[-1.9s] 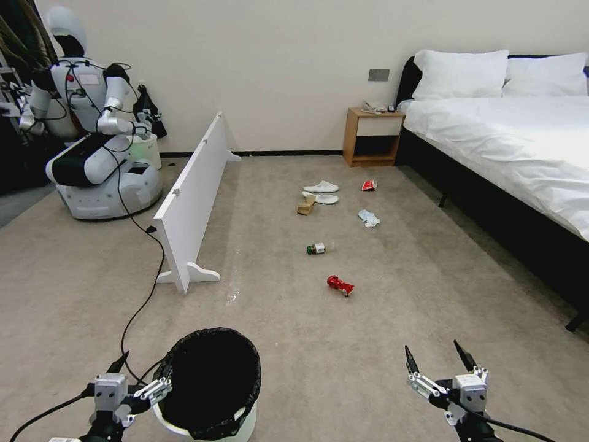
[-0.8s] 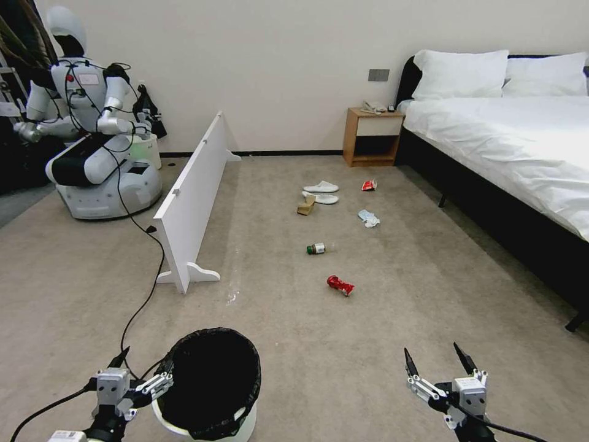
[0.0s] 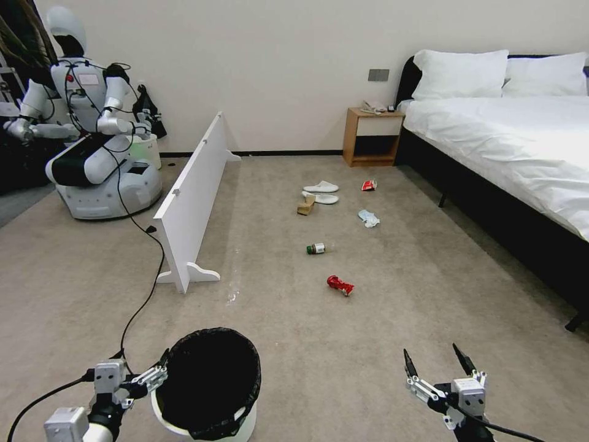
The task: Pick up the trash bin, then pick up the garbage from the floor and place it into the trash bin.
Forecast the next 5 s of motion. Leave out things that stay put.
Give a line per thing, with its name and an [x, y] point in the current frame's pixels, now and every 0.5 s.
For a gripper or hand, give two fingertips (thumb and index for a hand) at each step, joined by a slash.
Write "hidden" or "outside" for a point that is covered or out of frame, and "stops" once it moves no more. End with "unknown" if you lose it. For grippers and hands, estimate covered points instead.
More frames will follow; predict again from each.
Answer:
white trash bin with black liner: [207, 390] [207, 390] [207, 390] [208, 390] [207, 390] [210, 382] [218, 381] [221, 384] stops
crushed red can: [341, 285] [341, 285] [341, 285] [341, 285] [341, 285] [341, 285] [341, 285] [341, 290] [343, 298] [346, 316] [352, 349]
clear bottle with green cap: [321, 248] [321, 248] [321, 248] [321, 248] [321, 248] [321, 248] [321, 248] [321, 251] [322, 257] [324, 270] [326, 292]
brown paper bag: [306, 205] [306, 205] [306, 205] [306, 205] [306, 205] [306, 205] [306, 205] [306, 208] [306, 212] [307, 219] [308, 232]
black tote bag: [149, 115] [149, 115] [149, 115] [149, 115] [149, 115] [149, 115] [149, 115] [147, 116] [144, 117] [139, 119] [131, 123]
robot's left gripper: [121, 356]/[168, 354] [132, 379]/[175, 375] [144, 384]/[181, 381] [157, 384]/[172, 382] [166, 379]/[169, 379] [157, 364]/[160, 364] [168, 361]/[171, 360] [172, 362]/[174, 362] stops
robot's right gripper: [455, 350]/[406, 354] [453, 352]/[404, 356] [445, 354]/[398, 359] [445, 354]/[397, 359] [447, 355]/[400, 359] [464, 365]/[415, 365] [470, 373]/[420, 371] stops

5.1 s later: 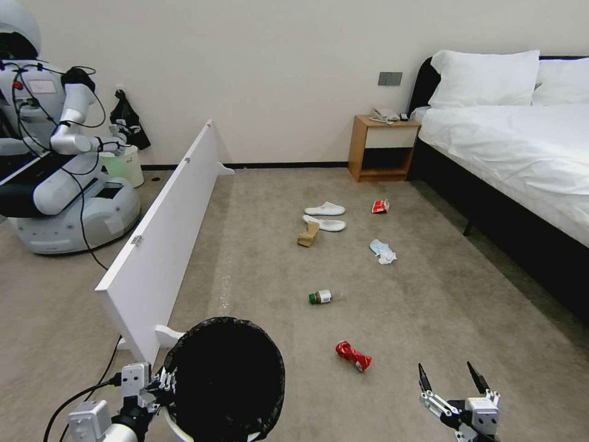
white trash bin with black liner: [224, 385] [224, 386] [224, 386] [224, 387] [219, 392] [212, 398] [210, 400] [211, 400] [229, 400] [252, 400] [263, 397]
crushed red can: [353, 356] [358, 378] [363, 401] [368, 423] [368, 423] [368, 423] [368, 423] [371, 421] [346, 395] [313, 364] [286, 354]
clear bottle with green cap: [327, 296] [329, 311] [331, 325] [333, 339] stops
brown paper bag: [308, 235] [309, 243] [310, 251] [311, 259] stops
black tote bag: [129, 123] [124, 126] [119, 128] [114, 131] stops
robot's left gripper: [175, 363]/[177, 363] [175, 365]/[177, 365] [175, 365]/[177, 365] [175, 365]/[177, 365] [168, 372]/[171, 372] [160, 379]/[163, 378] [158, 382]/[160, 382] [159, 381]/[161, 381] [172, 382]/[174, 381] [198, 377]/[200, 377] [218, 374]/[221, 374]
robot's right gripper: [469, 368]/[421, 369] [471, 366]/[422, 368] [485, 374]/[434, 375] [446, 409]/[407, 419] [440, 415]/[412, 441] [404, 411]/[380, 436] [380, 412]/[361, 431] [374, 420]/[367, 427] [377, 380]/[373, 384] [329, 326]/[325, 332] [286, 335]/[278, 350]

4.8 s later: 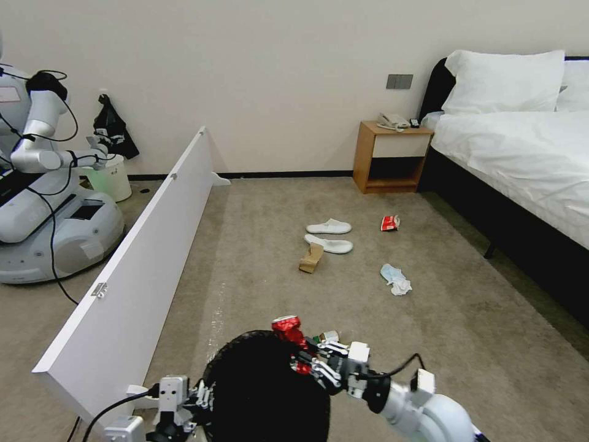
white trash bin with black liner: [265, 401] [260, 391] [256, 382] [248, 380] [241, 383] [246, 385] [249, 387] [251, 389] [251, 390] [249, 392] [247, 393]
crushed red can: [294, 344] [274, 368] [255, 392] [241, 403] [234, 405] [237, 408] [240, 411] [243, 414] [243, 415] [240, 417] [236, 419]
clear bottle with green cap: [333, 339] [333, 339] [333, 339] [333, 339] [333, 339] [333, 340] [335, 352] [338, 371] [343, 399] [346, 409] [347, 414]
brown paper bag: [311, 259] [311, 259] [311, 259] [311, 259] [311, 259] [311, 259] [311, 266] [313, 276] [315, 290] [316, 295] [316, 298]
black tote bag: [114, 131] [114, 131] [114, 131] [114, 131] [114, 131] [114, 131] [109, 133] [103, 136] [96, 140] stops
robot's left gripper: [215, 376]/[217, 376] [218, 371]/[220, 371] [209, 354]/[211, 354] [199, 349]/[201, 349] [195, 353]/[197, 353] [199, 357]/[201, 357] [203, 360]/[205, 360] [205, 362]/[207, 362] [205, 363]/[207, 363] [204, 365]/[206, 365] [200, 370]/[202, 370]
robot's right gripper: [291, 340]/[287, 347] [288, 326]/[273, 352] [374, 289]/[345, 306] [471, 342]/[428, 349] [467, 374]/[423, 375] [460, 379]/[417, 381] [458, 379]/[416, 382] [458, 378]/[416, 381] [457, 378]/[416, 381] [452, 379]/[421, 403] [423, 403]/outside

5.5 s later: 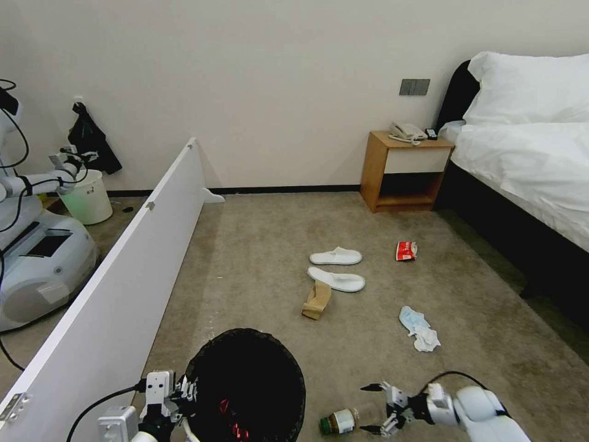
white trash bin with black liner: [245, 395] [244, 394] [242, 393] [243, 392] [244, 392] [256, 390] [261, 388] [264, 387] [263, 387] [260, 390] [258, 391]
crushed red can: [233, 422] [233, 421] [231, 420] [233, 419] [235, 417] [245, 416] [249, 414] [251, 413] [250, 413] [246, 416] [245, 418]
clear bottle with green cap: [349, 420] [349, 420] [349, 420] [349, 421] [355, 403] [341, 331] [308, 353] [272, 400] [257, 418] [255, 421] [253, 423]
human hand on the right: outside outside outside [79, 117]/[93, 129] [103, 123]/[111, 130] [109, 125]/[116, 131] [108, 126]/[113, 134] [105, 126]/[108, 136] [106, 129]/[108, 138] [109, 126]/[111, 134] [108, 121]/[110, 128]
human hand on the left: outside outside outside outside [41, 92]/[45, 99] [64, 101]/[69, 106] [70, 103]/[75, 105] [70, 103]/[75, 101] [63, 117]/[67, 122] [61, 124]/[64, 133] [59, 122]/[61, 130]
robot's left gripper: [195, 372]/[197, 372] [194, 372]/[196, 372] [193, 371]/[195, 371] [194, 370]/[196, 370] [196, 370]/[198, 370] [205, 364]/[207, 364] [215, 363]/[217, 363] [215, 361]/[217, 361] [213, 362]/[215, 362] [207, 365]/[210, 365] [208, 368]/[210, 368]
robot's right gripper: [365, 390]/[364, 428] [353, 388]/[358, 426] [346, 398]/[352, 436] [353, 414]/[356, 432] [358, 407]/[359, 418] [354, 329]/[351, 337] [267, 328]/[267, 344] [295, 333]/[296, 371] [380, 307]/[358, 335] [448, 348]/[409, 354] [453, 371]/[413, 376]

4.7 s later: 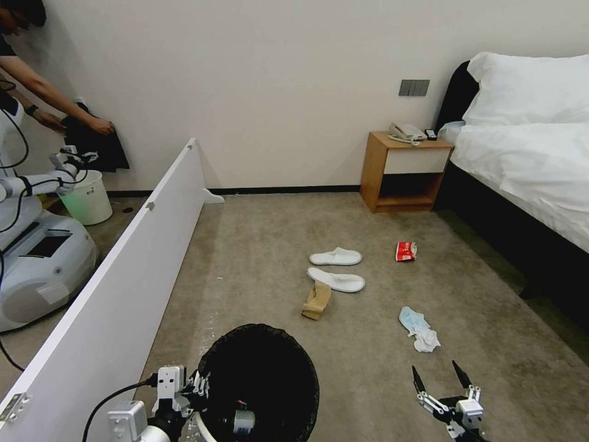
white trash bin with black liner: [258, 391] [258, 391] [259, 391] [260, 391] [260, 391] [260, 391] [260, 391] [255, 394] [248, 398] [244, 401] [243, 400]
crushed red can: [245, 418] [245, 417] [246, 417] [246, 417] [246, 417] [246, 418] [246, 418] [241, 421] [233, 427] [229, 431] [228, 430]
clear bottle with green cap: [253, 424] [254, 423] [255, 423] [255, 423] [255, 423] [255, 424] [254, 424] [249, 428] [242, 433] [238, 437] [237, 436]
brown paper bag: [317, 301] [317, 308] [318, 317] [320, 327] [321, 340] [323, 353] [324, 367] [325, 372] stops
black tote bag: [95, 142] [90, 143] [83, 146] [76, 150] [69, 153] [62, 156] [55, 160] [54, 161] [56, 160] [55, 160] [51, 159]
human hand on the right: [110, 123]/[113, 131] [106, 119]/[107, 126] [98, 119]/[100, 125] [89, 121]/[91, 129] [81, 127]/[84, 134] [76, 134]/[80, 142] [70, 142]/[75, 150] [66, 152]/[70, 160] [62, 163]/[65, 172] [68, 163]/[68, 173] [70, 153]/[74, 164]
human hand on the left: [63, 122]/[66, 130] [57, 122]/[57, 130] [51, 125]/[50, 132] [45, 128]/[43, 134] [38, 132]/[36, 137] [30, 134]/[29, 141] [22, 137]/[21, 144] outside outside outside [27, 149]/[26, 157]
robot's left gripper: [208, 367]/[210, 367] [208, 367]/[210, 367] [209, 367]/[211, 367] [210, 367]/[212, 367] [211, 367]/[213, 367] [211, 366]/[213, 366] [210, 367]/[212, 367] [206, 371]/[208, 371] [197, 377]/[199, 376] [190, 382]/[193, 382] [192, 381]/[194, 380]
robot's right gripper: [454, 364]/[414, 369] [450, 371]/[411, 377] [451, 372]/[412, 376] [453, 372]/[414, 377] [454, 374]/[415, 378] [455, 375]/[415, 379] [455, 374]/[416, 378] [407, 376]/[376, 376] [372, 382]/[344, 378] [338, 373]/[311, 366] [343, 369]/[316, 363]

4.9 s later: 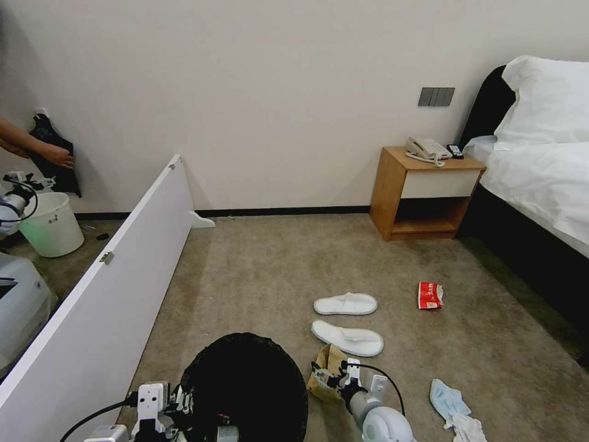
white trash bin with black liner: [242, 401] [246, 399] [245, 400] [244, 401] [246, 401] [258, 397] [274, 397] [284, 400] stops
crushed red can: [227, 431] [230, 428] [229, 429] [228, 431] [229, 431] [241, 425] [257, 425] [269, 430] stops
clear bottle with green cap: [237, 436] [239, 434] [238, 435] [238, 437] [239, 437] [250, 432] [267, 432] [278, 436] stops
brown paper bag: [327, 374] [325, 372] [325, 372] [325, 372] [329, 372] [339, 320] [315, 356] [305, 366] [309, 369] [315, 374] [322, 379]
human hand on the right: [69, 154]/[74, 163] [74, 150]/[75, 166] [77, 149]/[82, 164] [81, 148]/[88, 162] [82, 148]/[91, 160] [54, 160]/[60, 170] outside outside outside outside outside
human hand on the left: [27, 151]/[29, 157] [27, 142]/[18, 154] [25, 142]/[21, 155] [24, 142]/[23, 155] [21, 143]/[25, 158] [8, 153]/[10, 161] outside outside outside outside outside
robot's left gripper: [191, 381]/[193, 381] [193, 379]/[195, 379] [192, 381]/[195, 381] [191, 381]/[193, 381] [193, 381]/[195, 381] [205, 374]/[207, 374] [224, 371]/[226, 371] [231, 376]/[233, 376] stops
robot's right gripper: [341, 370]/[314, 364] [359, 375]/[331, 367] [350, 375]/[324, 364] [339, 380]/[325, 374] [334, 375]/[333, 375] [348, 318]/[347, 318] [317, 346]/[317, 347] [311, 347]/[313, 372] [323, 352]/[332, 404] [350, 359]/[369, 413] [350, 357]/[369, 408]

